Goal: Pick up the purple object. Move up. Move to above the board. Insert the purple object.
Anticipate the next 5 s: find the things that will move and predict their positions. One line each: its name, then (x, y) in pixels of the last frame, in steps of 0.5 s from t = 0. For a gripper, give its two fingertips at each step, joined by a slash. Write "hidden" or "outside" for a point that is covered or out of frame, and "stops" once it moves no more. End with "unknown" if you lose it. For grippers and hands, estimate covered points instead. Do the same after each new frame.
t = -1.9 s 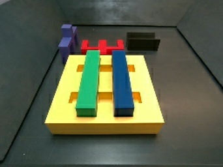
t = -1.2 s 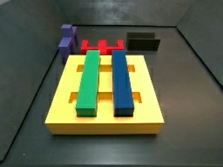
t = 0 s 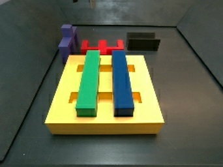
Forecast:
purple three-pronged block: (68, 43) (68, 43) (68, 43) (68, 43) (68, 43) (68, 43) (68, 43) (68, 43) (68, 42) (66, 36) (62, 22)
robot gripper: (93, 8)/(94, 0) (84, 17)/(86, 8) (76, 27)/(79, 16) (70, 34)/(73, 22) (66, 38)/(71, 25) (65, 40)/(70, 27) (66, 38)/(69, 28) (66, 36)/(69, 30) (66, 36)/(68, 29) (66, 36)/(68, 29) outside

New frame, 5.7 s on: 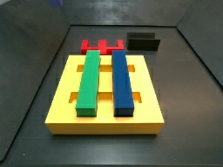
purple three-pronged block: (56, 1) (90, 1) (118, 1) (113, 1) (107, 0) (105, 1) (102, 19) (101, 47) (102, 58) (104, 60) (105, 63)
robot gripper: outside outside outside outside outside outside (116, 4)/(86, 3) (115, 35)/(88, 34) (115, 47)/(90, 46) (116, 50)/(91, 49) (116, 54)/(91, 54)

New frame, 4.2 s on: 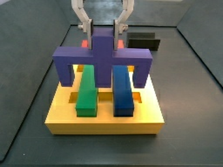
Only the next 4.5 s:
purple three-pronged block: (103, 60) (105, 60) (105, 65) (105, 67) (103, 70) (103, 74) (103, 78) (103, 81) (103, 83) (103, 84)
robot gripper: (116, 50)/(90, 49) (117, 50)/(91, 50) (116, 56)/(91, 56) (115, 58)/(92, 59) (113, 61)/(90, 62) (113, 65)/(90, 66) (113, 69)/(91, 70) (113, 73)/(91, 74) (113, 75)/(91, 76) (113, 78)/(92, 79)

